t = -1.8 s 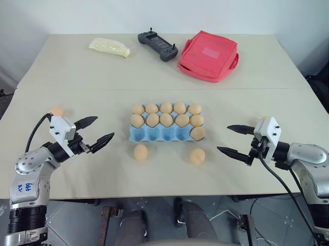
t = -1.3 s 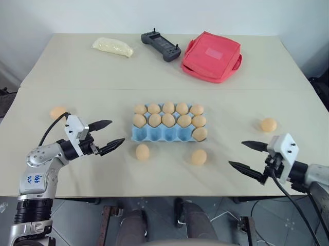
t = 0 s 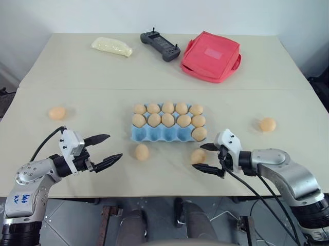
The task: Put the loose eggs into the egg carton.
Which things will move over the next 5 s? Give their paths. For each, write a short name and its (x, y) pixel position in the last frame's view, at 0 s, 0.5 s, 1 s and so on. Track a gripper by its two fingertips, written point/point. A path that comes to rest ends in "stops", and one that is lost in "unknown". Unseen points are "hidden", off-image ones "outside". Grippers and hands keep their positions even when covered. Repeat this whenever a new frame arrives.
brown egg: (199, 157) (199, 136) (191, 132) (183, 134) (183, 134) (182, 134) (181, 134) (179, 133) stops
brown egg: (268, 125) (267, 124) (267, 124) (268, 124) hidden (266, 124) (265, 123) (263, 120) (237, 119) (178, 122) (164, 127)
brown egg: (58, 113) (56, 114) (56, 114) (55, 114) (56, 114) (55, 114) (53, 115) (51, 116) stops
left gripper: (111, 135)/(123, 154) (110, 133)/(123, 151) (109, 131)/(123, 148) (109, 128)/(122, 146) (111, 131)/(123, 150) (115, 137)/(124, 157) (117, 140)/(126, 161) (117, 139)/(127, 160) (116, 137)/(126, 158) (115, 133)/(126, 153) (112, 133)/(124, 152)
right gripper: (199, 147)/(192, 165) (199, 128)/(189, 143) (194, 118)/(183, 135) (187, 113)/(176, 132) (235, 125)/(220, 140) (272, 130)/(251, 139) (275, 117)/(254, 120) (267, 114)/(248, 115) (238, 113)/(225, 116) (170, 115)/(164, 123) (158, 114)/(149, 127)

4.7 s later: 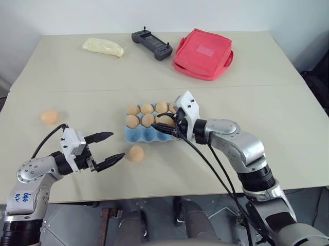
brown egg: (166, 122) (164, 129) (162, 133) stops
brown egg: (136, 153) (136, 153) (136, 153) (136, 153) (136, 153) (136, 153) (135, 153) (138, 151) (145, 132) stops
left gripper: (114, 133)/(125, 153) (111, 132)/(124, 152) (107, 132)/(121, 150) (101, 133)/(117, 150) (106, 136)/(123, 152) (120, 142)/(140, 153) (131, 146)/(152, 155) (132, 145)/(150, 150) (139, 126)/(157, 131) (145, 116)/(164, 126) (119, 118)/(139, 129)
right gripper: (157, 115)/(151, 125) (158, 113)/(149, 128) (185, 115)/(176, 135) (213, 119)/(205, 140) (216, 119)/(209, 140) (212, 118)/(206, 138) (210, 117)/(204, 137) (211, 117)/(204, 138) (211, 118)/(205, 139) (214, 118)/(207, 138) (215, 117)/(208, 137)

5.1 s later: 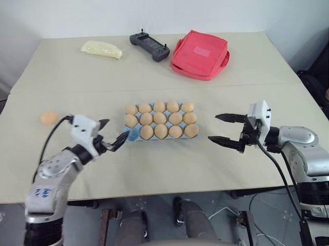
brown egg: (49, 117) (50, 117) (52, 117) hidden hidden hidden (51, 118) (50, 118) (61, 107) (112, 111) (126, 120)
left gripper: (109, 119)/(130, 131) (77, 135)/(100, 143) (57, 115)/(83, 119) (46, 105)/(73, 105) (42, 103)/(68, 101) (39, 105)/(65, 103) (37, 110)/(62, 108) (40, 114)/(59, 114) (53, 107)/(69, 106) (107, 108)/(121, 114) (122, 115)/(135, 124)

